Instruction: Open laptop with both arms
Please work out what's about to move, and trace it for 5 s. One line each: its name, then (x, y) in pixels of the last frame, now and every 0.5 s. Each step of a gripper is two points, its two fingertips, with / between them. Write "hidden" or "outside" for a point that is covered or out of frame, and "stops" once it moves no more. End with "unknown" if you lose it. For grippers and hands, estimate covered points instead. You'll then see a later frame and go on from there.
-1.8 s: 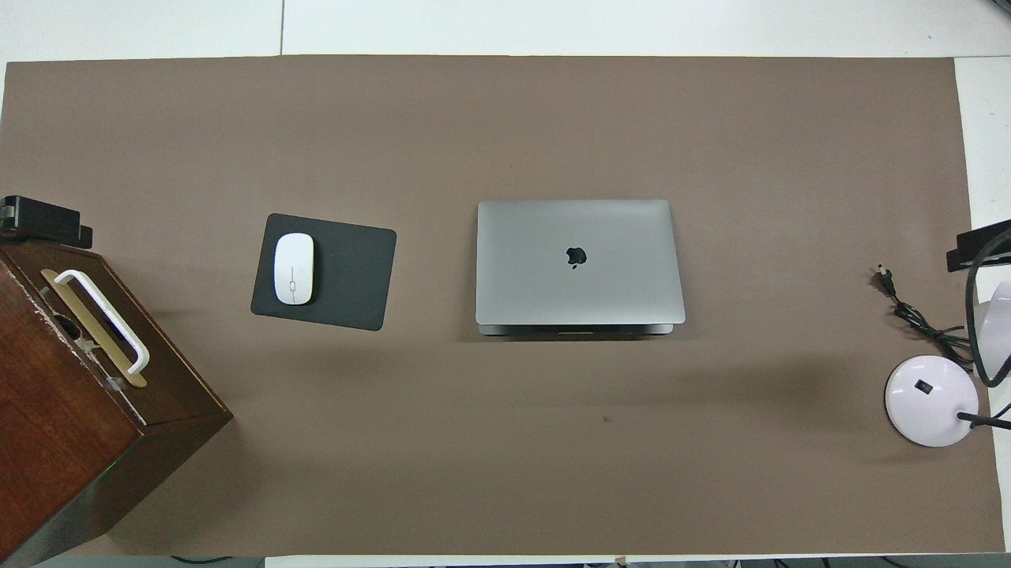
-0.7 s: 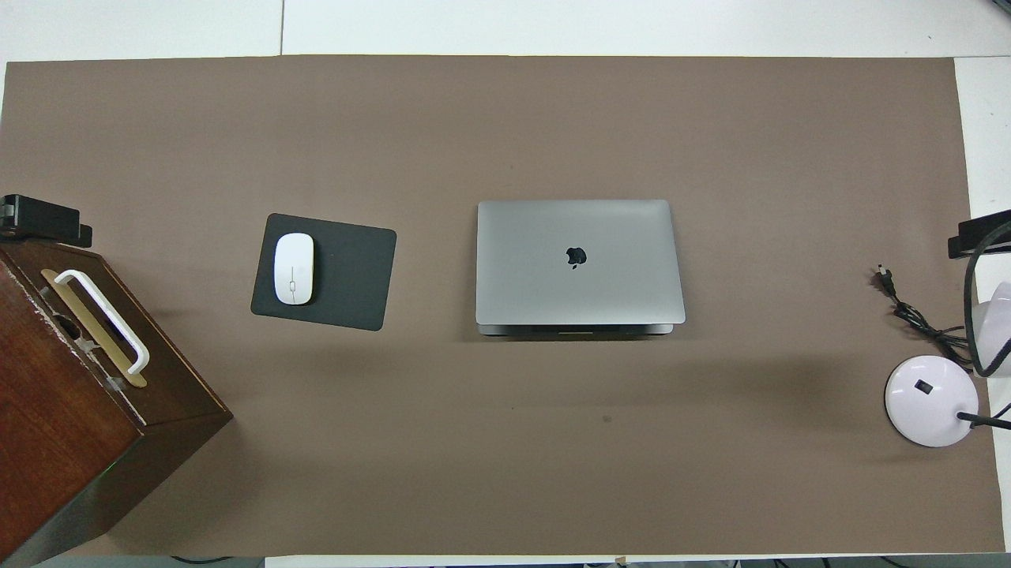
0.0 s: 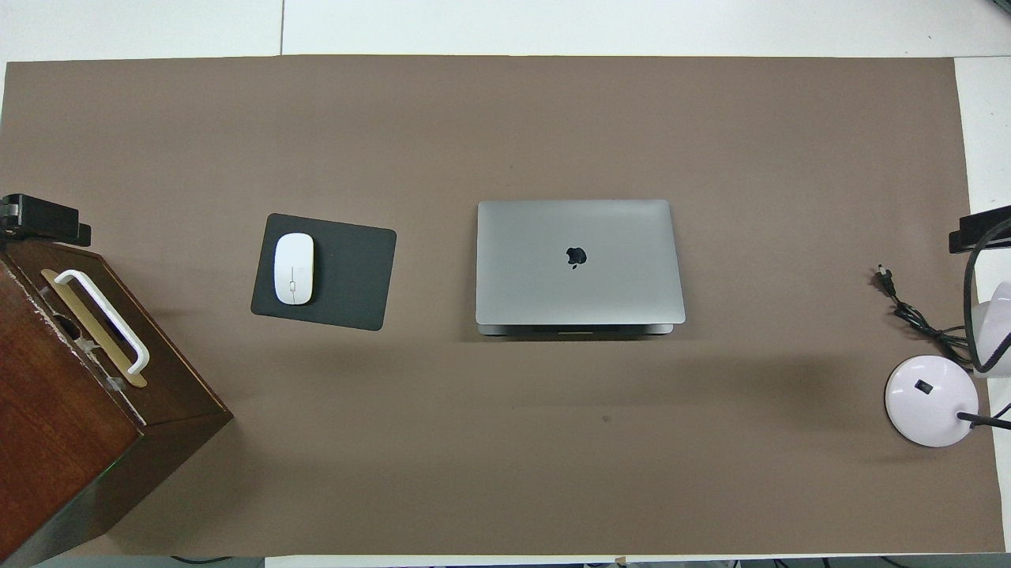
robot's left gripper: (79, 234)/(0, 239) (58, 238)/(40, 239) (54, 234)/(53, 235) (135, 242)/(134, 242) (198, 271)/(198, 271) (257, 293)/(257, 293) (335, 315)/(334, 315) (384, 325)/(384, 325) (421, 330)/(421, 330) (445, 335)/(444, 335) (452, 335)/(451, 335)
robot's right gripper: outside/(959, 241) outside/(959, 241) (989, 212)/(907, 206) (830, 187)/(772, 165) (733, 199)/(682, 162) (648, 238)/(605, 200) (602, 268)/(566, 231) (585, 303)/(555, 265) (597, 337)/(574, 296) (610, 361)/(587, 322) (615, 367)/(591, 328)

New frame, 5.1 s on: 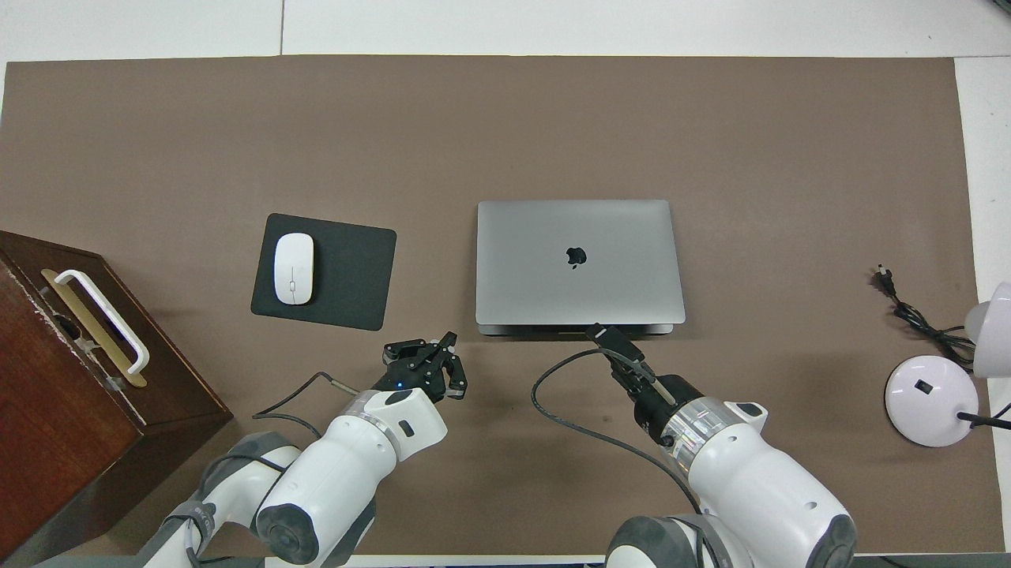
robot's left gripper: (453, 334)/(453, 334) (470, 329)/(470, 329) (480, 320)/(479, 320) (487, 315)/(487, 315) stops
robot's right gripper: (615, 367)/(592, 329) (616, 371)/(591, 333) (615, 370)/(590, 332) (612, 366)/(587, 328) (609, 359)/(584, 320) (615, 348)/(590, 310) (616, 338)/(591, 299) (616, 329)/(590, 289) (616, 315)/(591, 275) (601, 295)/(578, 253) (587, 265)/(564, 221)

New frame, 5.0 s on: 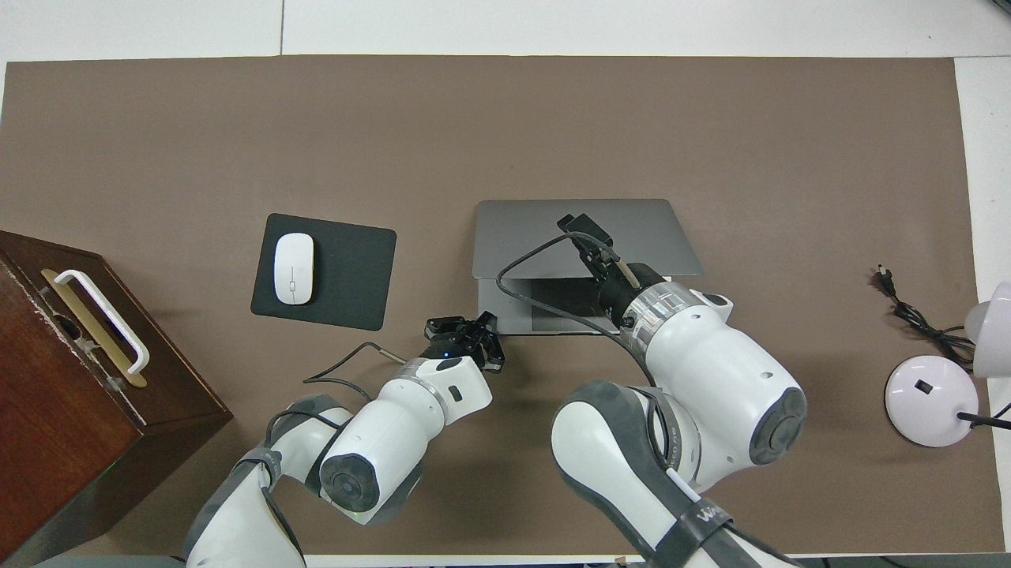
robot's right gripper: (587, 265)/(564, 220) (587, 236)/(567, 188) (587, 209)/(573, 156) (587, 187)/(576, 130) (588, 185)/(578, 128) (577, 174)/(569, 113) (571, 132)/(566, 64) (623, 60)/outside (713, 20)/outside (823, 19)/outside (935, 86)/(920, 25)

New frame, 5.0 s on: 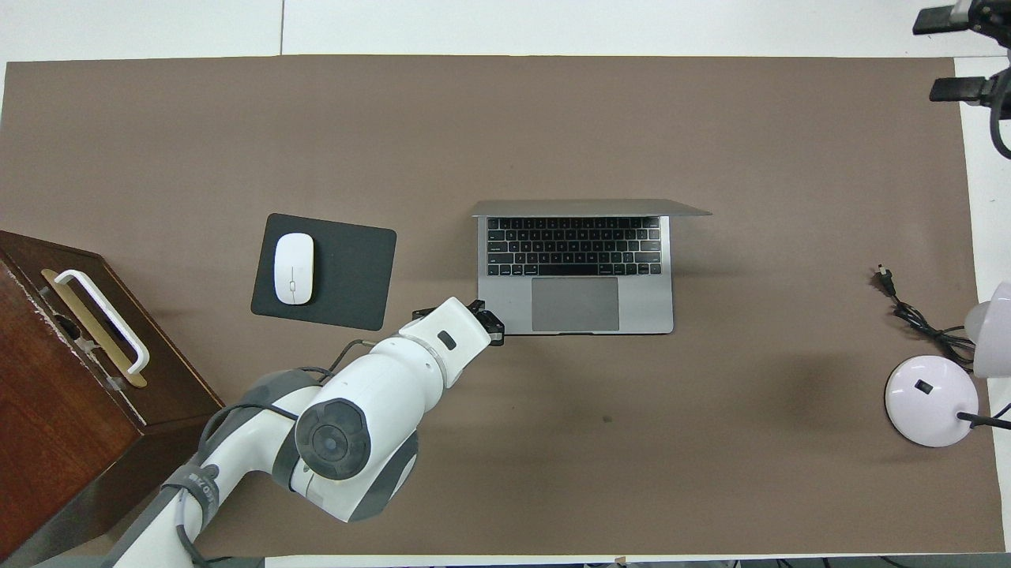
robot's left gripper: (481, 303)/(481, 303) (454, 291)/(453, 291) (370, 275)/(369, 275) (282, 289)/(281, 288) (214, 300)/(213, 300) (125, 311)/(65, 305) (46, 311)/outside (16, 300)/outside (36, 264)/outside (70, 257)/outside (81, 258)/outside
robot's right gripper: (936, 87)/(920, 26) outside/(1000, 134) outside outside/(937, 258) outside/(924, 267) outside/(923, 272) outside/(927, 272) outside/(933, 272) outside/(936, 263) stops

